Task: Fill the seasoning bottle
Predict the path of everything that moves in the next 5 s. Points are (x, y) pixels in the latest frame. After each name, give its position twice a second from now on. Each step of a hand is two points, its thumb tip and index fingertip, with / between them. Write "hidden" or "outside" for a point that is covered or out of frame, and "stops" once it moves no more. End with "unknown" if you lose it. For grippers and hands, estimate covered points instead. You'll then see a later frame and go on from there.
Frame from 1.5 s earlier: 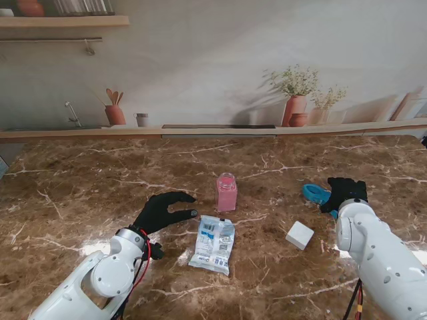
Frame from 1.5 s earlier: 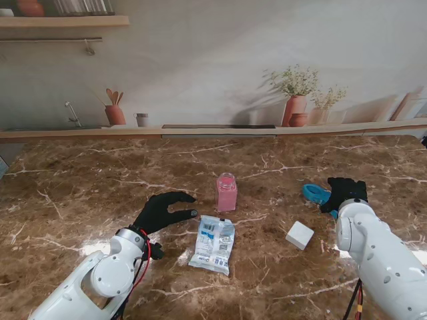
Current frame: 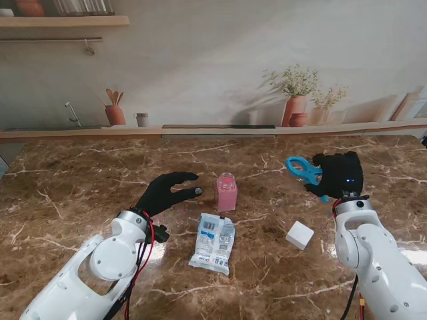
blue plastic clip: (309, 175) (287, 180) (265, 185) (245, 189) (242, 187) (240, 185) (239, 185) (240, 185) (241, 185) (240, 187) (245, 186)
left robot hand: (201, 191)/(198, 177) (216, 191)/(213, 176) (231, 190)/(227, 176) (245, 189)/(241, 175) (243, 186)/(238, 172) (242, 183)/(237, 171) (241, 184)/(236, 173) (240, 185)/(236, 173) (240, 185)/(237, 173) (239, 187)/(236, 174) (228, 175)/(231, 168)
right robot hand: (305, 186)/(314, 160) (285, 192)/(290, 163) (266, 198)/(266, 165) (248, 204)/(244, 168) (246, 201)/(241, 165) (242, 205)/(242, 156) (250, 203)/(249, 150) (257, 198)/(254, 153) (260, 196)/(255, 160) (262, 197)/(257, 165) (266, 197)/(262, 166)

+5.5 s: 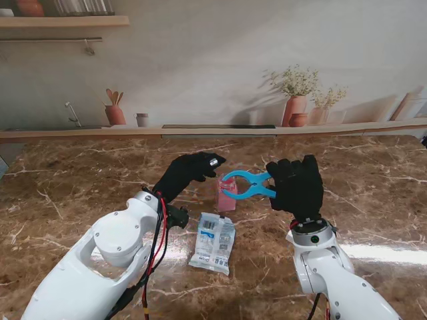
white and blue seasoning bag: (213, 244) (213, 244) (213, 244) (213, 244) (213, 244) (213, 244) (214, 244) (216, 242) (217, 242) (216, 246) (211, 255)
left robot hand: (217, 161)/(225, 161) (208, 186)/(203, 182) (204, 213)/(198, 205) (211, 217)/(207, 211) (215, 224)/(214, 210) (216, 231)/(218, 210) (217, 233)/(222, 213) (219, 227)/(225, 211) (219, 226)/(226, 214) (218, 231)/(226, 224) (211, 242)/(220, 242)
right robot hand: (271, 197)/(268, 167) (270, 199)/(267, 169) (268, 201)/(265, 172) stops

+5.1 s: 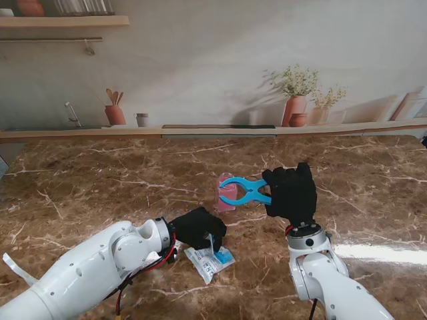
blue plastic clip: (246, 191) (246, 191) (246, 191) (246, 190) (246, 190) (246, 190) (247, 193) (250, 207) (252, 221) (249, 229) (244, 234)
white and blue seasoning bag: (209, 257) (209, 260) (206, 259) (203, 263) (201, 264) (200, 264) (201, 262) (203, 258) (204, 253) stops
left robot hand: (209, 245)/(218, 247) (221, 244)/(223, 229) (213, 254)/(222, 239) (210, 258)/(213, 238) (207, 257)/(210, 239) (206, 254)/(209, 241) (206, 251)/(210, 242) (207, 245)/(211, 236) (208, 239)/(212, 231) stops
right robot hand: (266, 202)/(264, 174) (266, 201)/(263, 173) (266, 201)/(263, 173) (266, 201)/(263, 173) (266, 201)/(264, 173) (266, 202)/(264, 174) (267, 205)/(264, 177) (269, 217)/(264, 190) (271, 230)/(264, 203) (268, 236)/(261, 211) (263, 241)/(255, 217)

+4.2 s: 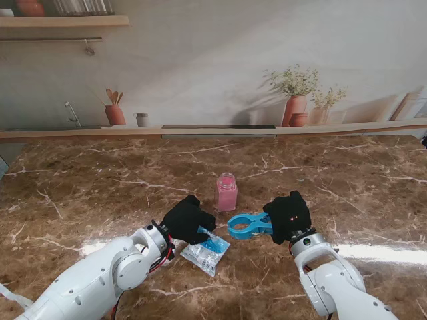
blue plastic clip: (253, 225) (247, 231) (241, 236) (237, 240) (235, 242) (234, 244) (232, 245) (233, 243) stops
white and blue seasoning bag: (205, 251) (205, 252) (205, 253) (205, 254) (205, 254) (204, 255) (202, 258) (201, 259) (198, 260) (199, 256) (199, 255)
left robot hand: (209, 237)/(213, 229) (209, 238)/(214, 230) (210, 239)/(214, 231) (210, 240)/(215, 232) (211, 241)/(215, 232) (211, 242)/(215, 233) (208, 243)/(213, 236) (206, 244)/(211, 237) (205, 242)/(210, 234) (209, 226)/(211, 212) (208, 206)/(208, 175)
right robot hand: (272, 234)/(264, 208) (266, 238)/(259, 213) (260, 242)/(253, 219) (255, 246)/(248, 223) (250, 252)/(242, 227) (245, 258)/(237, 230) (238, 257)/(233, 229) (238, 246)/(237, 217) (241, 238)/(243, 211) stops

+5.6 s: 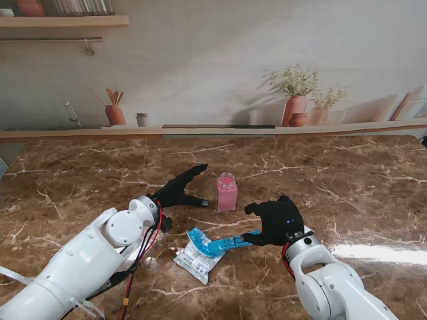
glass bottle with pink contents: (227, 193) (227, 193) (227, 193) (227, 193) (227, 193) (227, 193) (222, 189) (213, 180) (209, 178) (207, 181) (206, 184)
left robot hand: (207, 203)/(207, 165) (216, 206)/(218, 169) (220, 204)/(224, 170) (224, 203)/(229, 171) (227, 203)/(231, 173) (230, 203)/(232, 175) (230, 199)/(229, 174) (223, 189)/(218, 165) (220, 189)/(212, 162) (216, 194)/(209, 163) (215, 197)/(209, 164)
right robot hand: (242, 237)/(246, 210) (244, 234)/(250, 208) (249, 231)/(256, 205) (252, 228)/(260, 203) (253, 228)/(261, 203) (254, 227)/(262, 204) (253, 226)/(262, 204) (255, 222)/(265, 202) (264, 221)/(274, 202) (279, 231)/(289, 208) (289, 245)/(300, 215)

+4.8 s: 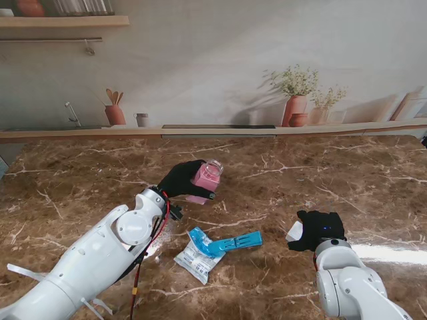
glass bottle with pink contents: (205, 183) (208, 186) (211, 187) (212, 187) (216, 190) (220, 191) stops
white square bottle cap: (300, 235) (300, 235) (300, 234) (298, 232) (291, 217) (277, 198) (260, 185) (243, 181) (236, 182) (233, 184) (232, 184)
left robot hand: (214, 196)/(207, 163) (218, 200)/(212, 166) (221, 202)/(216, 167) (222, 203)/(217, 168) (224, 206)/(221, 171) (226, 209)/(225, 173) (228, 210)/(228, 174) stops
right robot hand: (288, 245)/(298, 215) (290, 246)/(303, 216) (290, 243)/(302, 216) (289, 240)/(298, 214) (283, 228)/(292, 200) (268, 210)/(278, 182) (251, 198)/(261, 169) (235, 194)/(244, 164) (228, 196)/(236, 166) (224, 198)/(231, 168) (223, 198)/(231, 167)

